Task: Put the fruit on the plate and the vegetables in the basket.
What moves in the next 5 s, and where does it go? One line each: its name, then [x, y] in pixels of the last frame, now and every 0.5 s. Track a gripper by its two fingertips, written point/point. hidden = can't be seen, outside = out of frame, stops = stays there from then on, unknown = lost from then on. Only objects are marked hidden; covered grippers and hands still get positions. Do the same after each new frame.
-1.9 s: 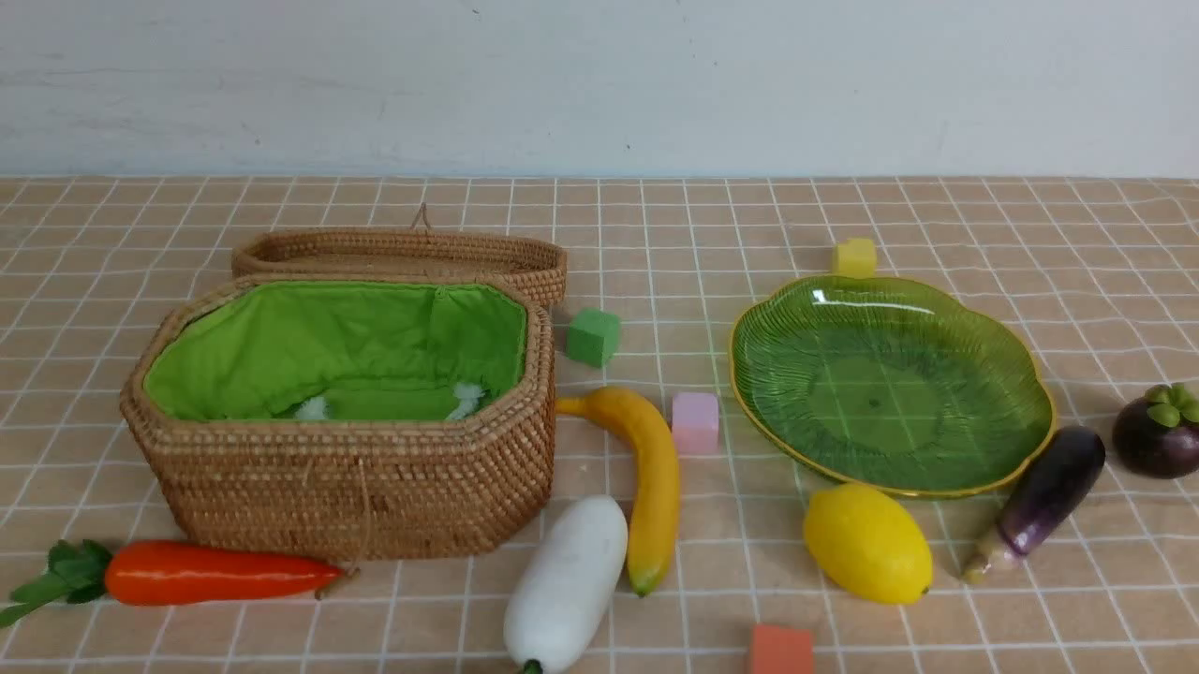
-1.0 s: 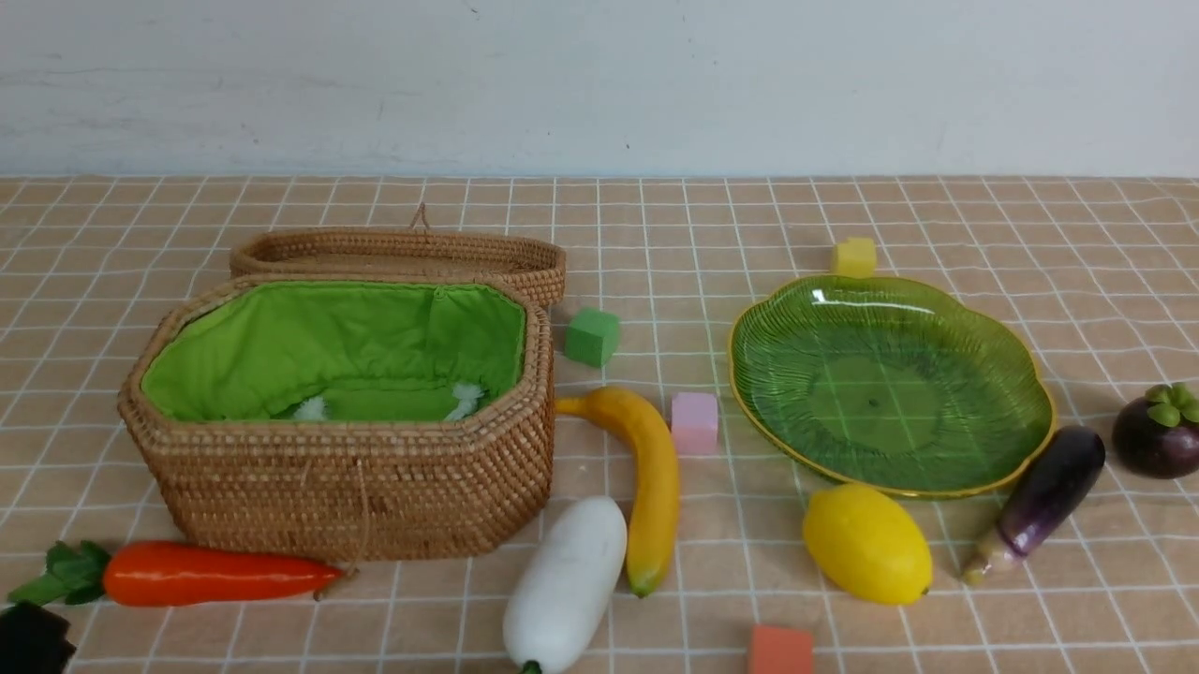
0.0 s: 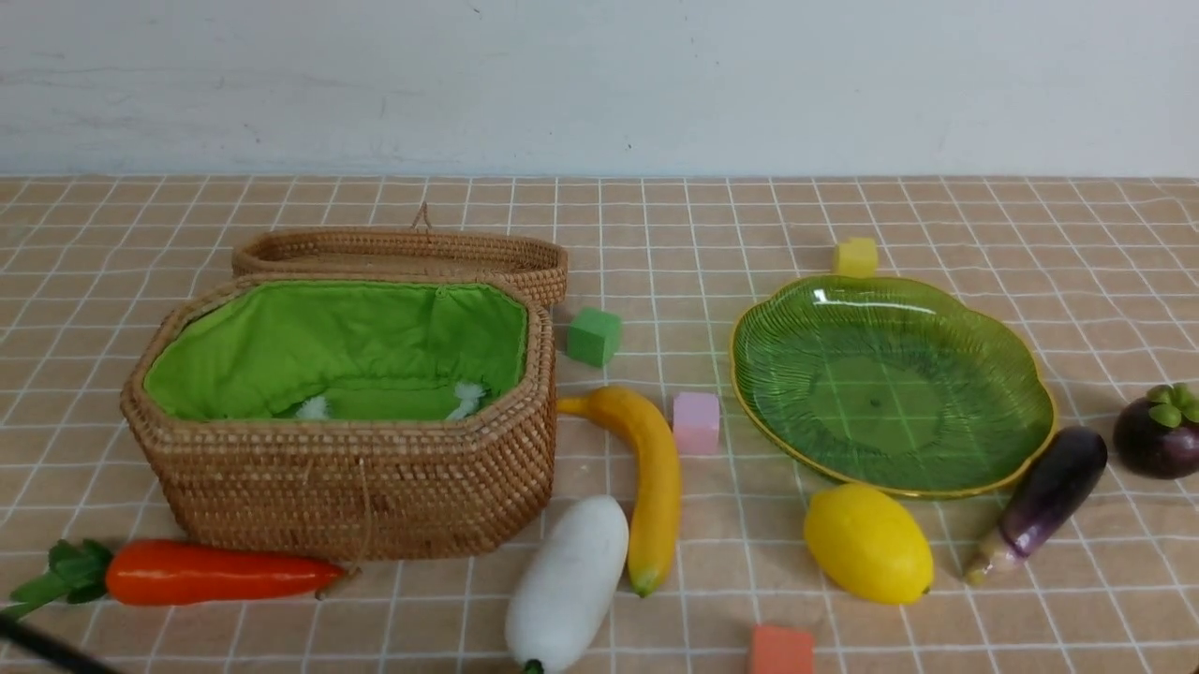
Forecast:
orange carrot with green leaves: [180, 575] [180, 575] [180, 575] [180, 575] [183, 593] [169, 618] [230, 488] [305, 339] [330, 352] [344, 380] [352, 397]
robot's left gripper: outside [239, 632]/[240, 633] [104, 539]/[137, 625] [133, 523]/[152, 614] [140, 563]/[149, 634] [117, 604]/[119, 659] [152, 570]/[162, 633] [245, 311]/[265, 374] [233, 241]/[306, 334] [500, 652]/[516, 663] [512, 590]/[607, 650]

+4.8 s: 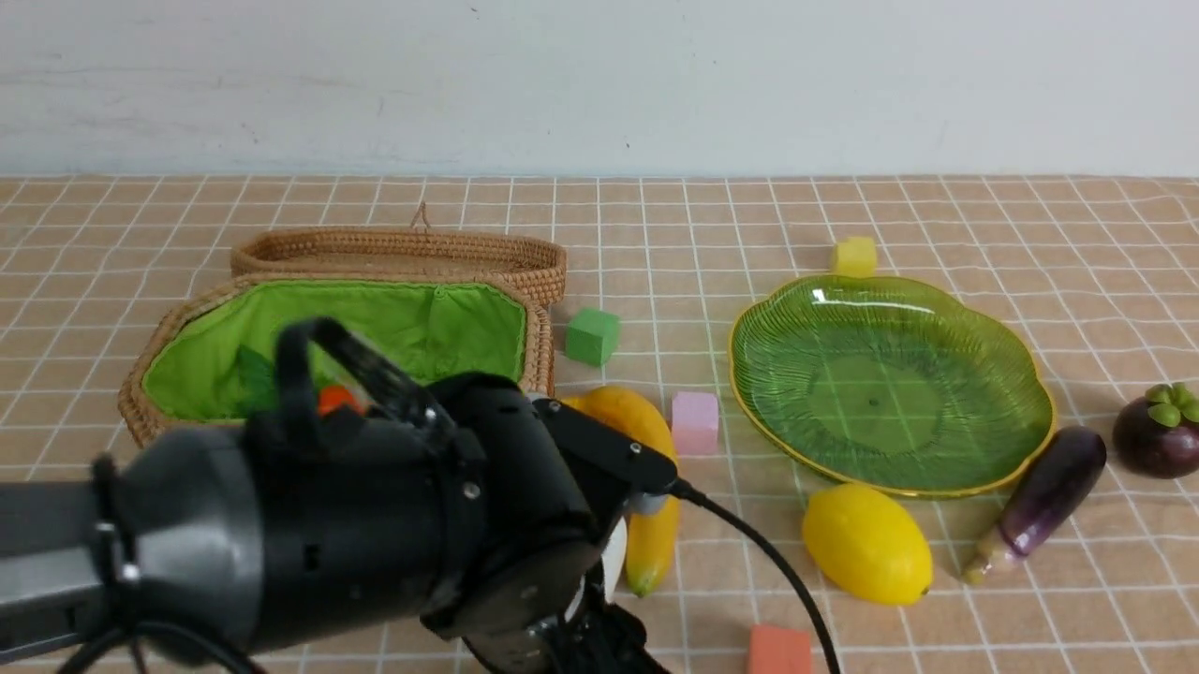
white radish: [564, 588] hidden hidden [318, 305] hidden hidden hidden hidden hidden hidden hidden
yellow banana: [646, 477] [646, 477] [646, 477] [646, 477] [646, 477] [646, 477] [646, 477] [787, 380] [917, 292] [906, 338] [910, 361]
robot's left gripper: [507, 626]/outside [518, 612]/[590, 654] [477, 564]/[556, 628] [264, 275]/[297, 361] [318, 280]/[381, 371] [647, 497]/[713, 526] [623, 495]/[689, 530] [637, 468]/[679, 486] [889, 322]/[925, 357] [852, 326]/[917, 397] [745, 141]/[745, 141]

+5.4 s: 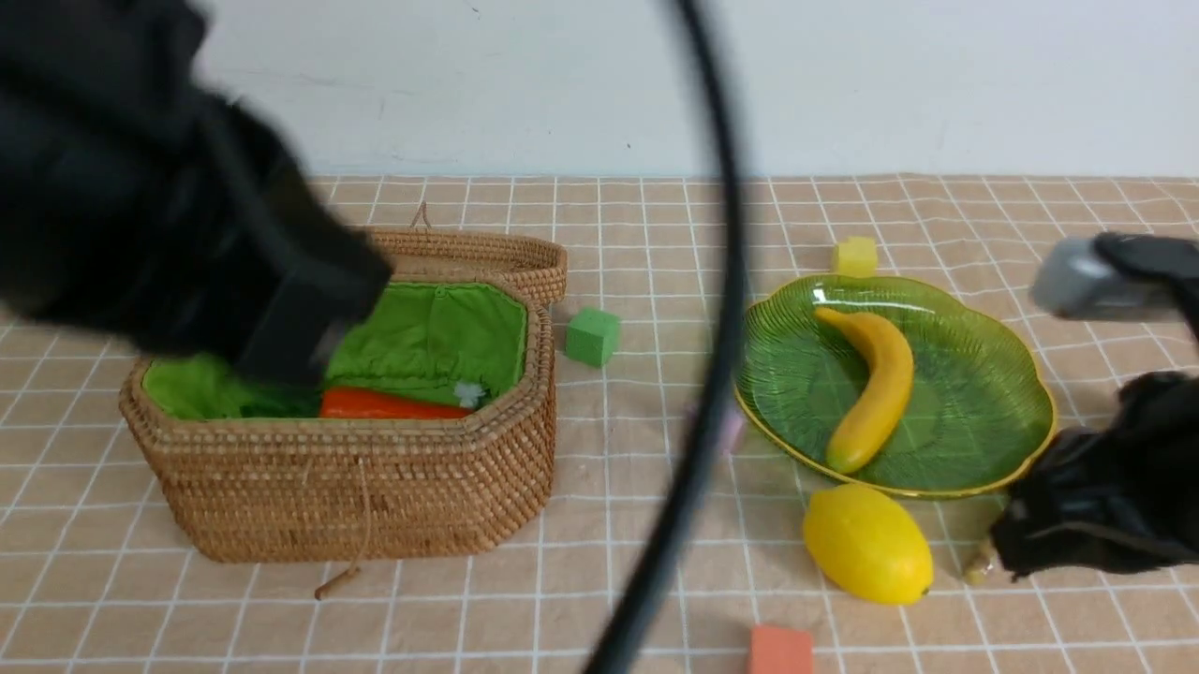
yellow lemon: [867, 543] [867, 543] [867, 552] [867, 571] [912, 490] [957, 408] [967, 406] stops
purple eggplant: [1043, 498] [1043, 498] [1043, 498] [1043, 498] [1043, 498] [1043, 498] [1043, 498] [1062, 502] [995, 479] [489, 223] [365, 293]
robot's left gripper: [347, 299]/[347, 299] [208, 580]/[208, 580] [188, 512]/[188, 512] [189, 513]/[189, 513] [147, 347]/[147, 347] [160, 360]/[160, 360] [171, 400]/[171, 400] [185, 456]/[186, 457] [185, 458]/[187, 460] [16, 436]/[19, 436] [24, 435]/[28, 436]
robot's right gripper: [997, 547]/[1000, 546] [858, 551]/[911, 527] [813, 563]/[887, 531] [808, 576]/[884, 550] [912, 363]/[995, 366] [956, 360]/[1050, 368] [1017, 509]/[1105, 544] [1007, 538]/[1076, 565] [1078, 559]/[1130, 575] [517, 268]/[550, 243] [390, 334]/[447, 255]

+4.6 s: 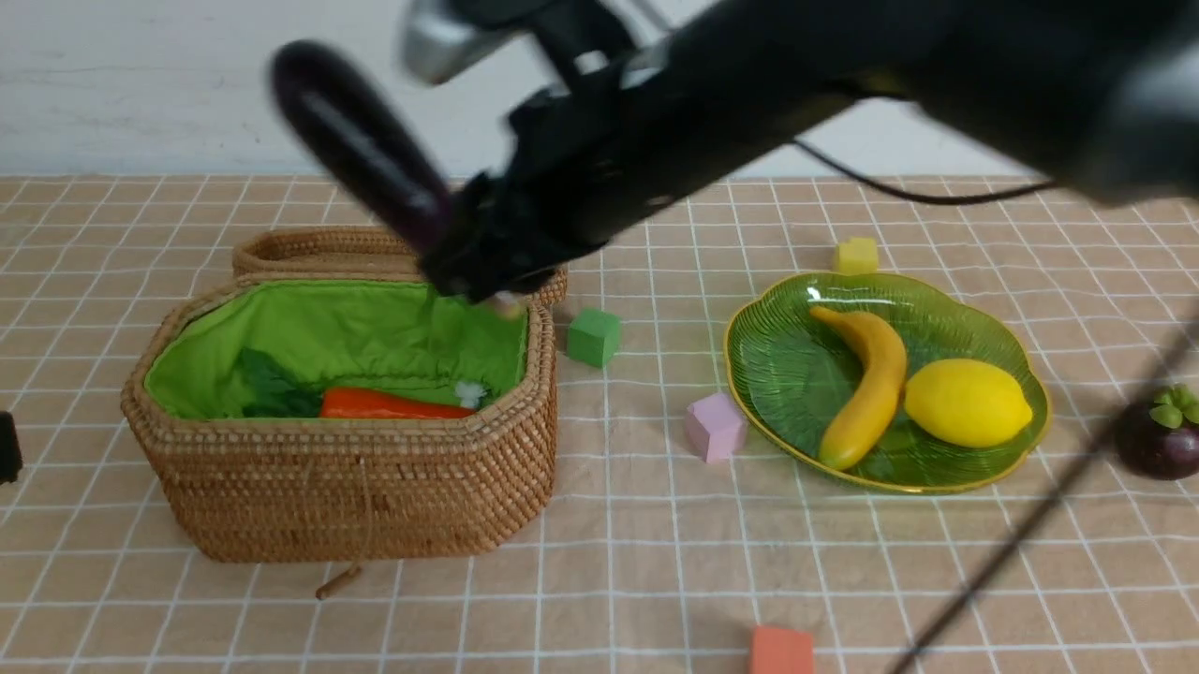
purple eggplant: [388, 172] [360, 323] [347, 388] stops
dark purple mangosteen: [1160, 433] [1160, 433] [1160, 433] [1160, 433] [1163, 434] [998, 340] [898, 321] [821, 324] stops
robot's left gripper: outside [52, 414]/[55, 415] [141, 409]/[144, 411] [163, 425]/[166, 427] [175, 429]/[178, 431] [173, 428]/[176, 430] [161, 433]/[162, 435] outside outside outside outside
robot's right gripper: [433, 274]/[463, 244] [443, 308]/[504, 234] [1123, 257]/[1157, 254] [1143, 396]/outside [1118, 450]/outside [997, 334]/[1071, 349] [800, 338]/[875, 333] [991, 336]/[1031, 329] outside outside outside

